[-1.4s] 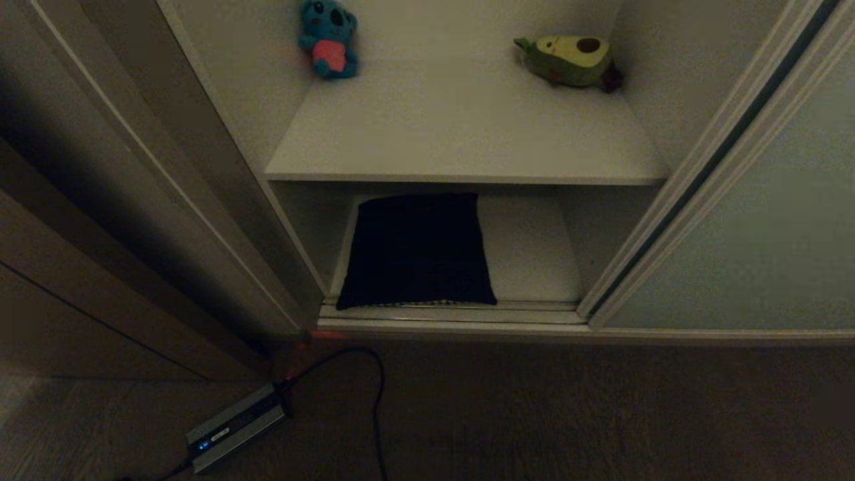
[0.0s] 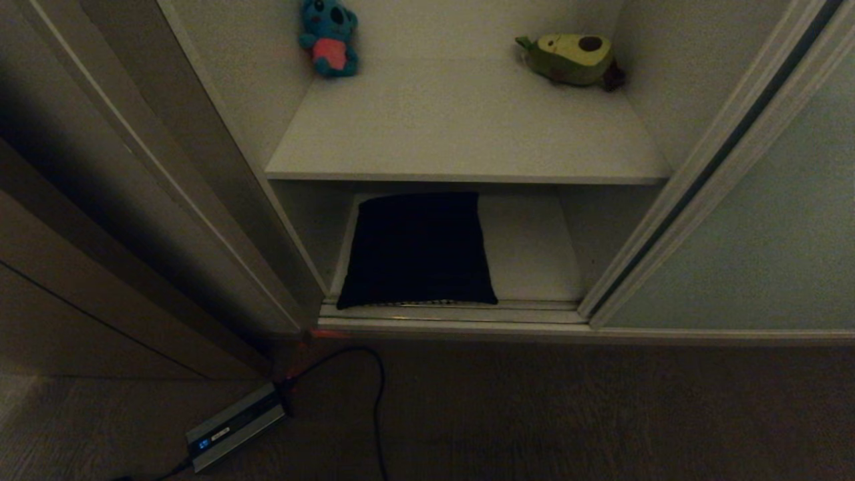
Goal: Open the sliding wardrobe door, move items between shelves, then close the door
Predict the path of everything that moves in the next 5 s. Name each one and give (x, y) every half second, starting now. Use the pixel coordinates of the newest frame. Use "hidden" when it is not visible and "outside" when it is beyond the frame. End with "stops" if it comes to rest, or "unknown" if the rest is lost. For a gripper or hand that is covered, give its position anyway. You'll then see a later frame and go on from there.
pale green sliding wardrobe door: (768, 223) (768, 223) (768, 223) (768, 223) (768, 223) (767, 222) (759, 208) (726, 181) (672, 163) (610, 152) (545, 144)
robot's right gripper: outside outside (823, 154) (801, 161) (791, 155) (776, 158) (739, 148) (659, 134) (662, 136) (733, 133) outside

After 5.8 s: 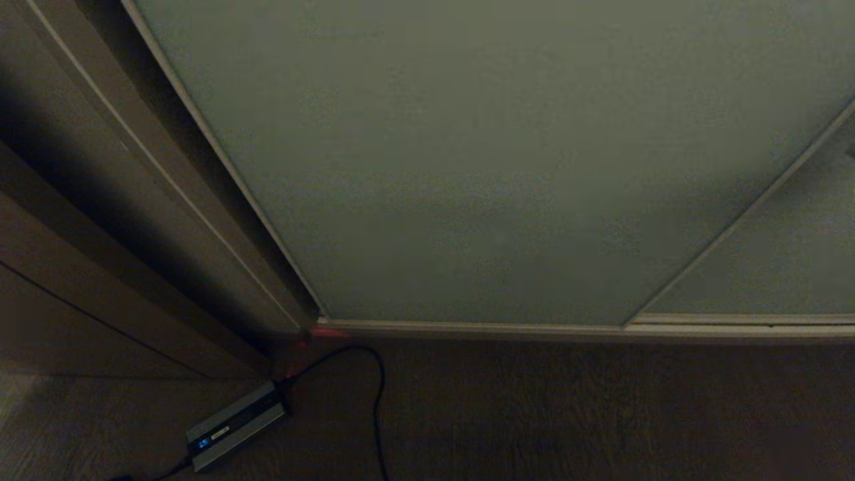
pale green sliding wardrobe door: (501, 139) (524, 141) (513, 141) (495, 139) stops
robot's right gripper: outside (844, 144) (834, 142) (827, 175) (829, 242) (847, 379) outside stops

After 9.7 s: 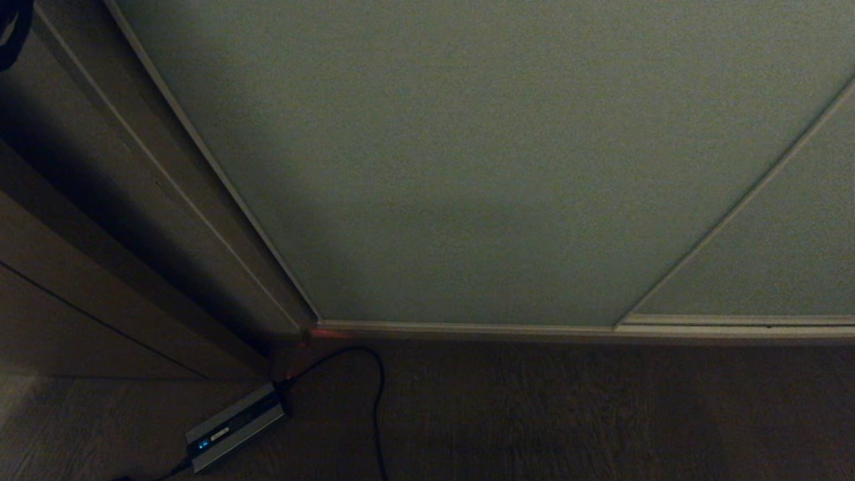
pale green sliding wardrobe door: (490, 138) (501, 140) (510, 140) (520, 142) (550, 145) (584, 149) (617, 154) (651, 160) (684, 167) (718, 175) (744, 190)
robot's left gripper: outside outside outside outside outside outside outside outside outside (229, 118) outside

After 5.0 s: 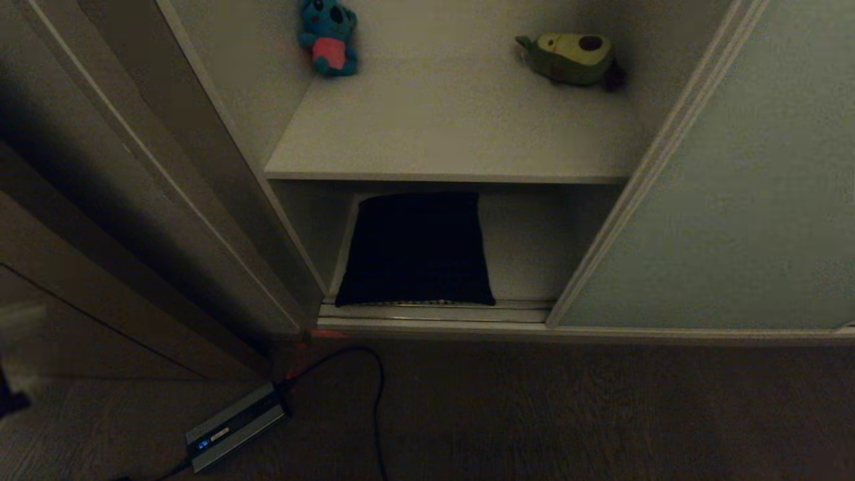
pale green sliding wardrobe door: (744, 190) (759, 206) (767, 222) (773, 237) (776, 242) (777, 244) (778, 246) (779, 244) (781, 243) (784, 239) (789, 232)

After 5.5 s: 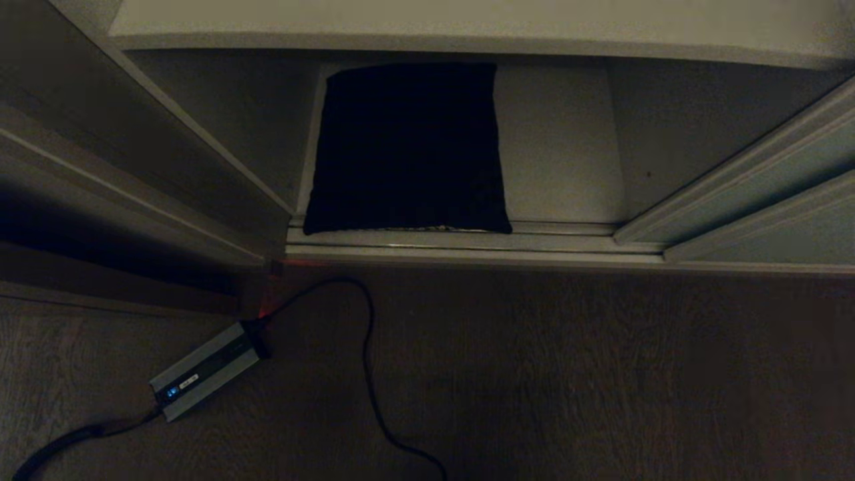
pale green sliding wardrobe door: (795, 224) (801, 221) (799, 210) (808, 195) (812, 188) stops
robot's left gripper: outside outside outside outside outside outside outside outside (117, 405) (233, 280) (245, 236)

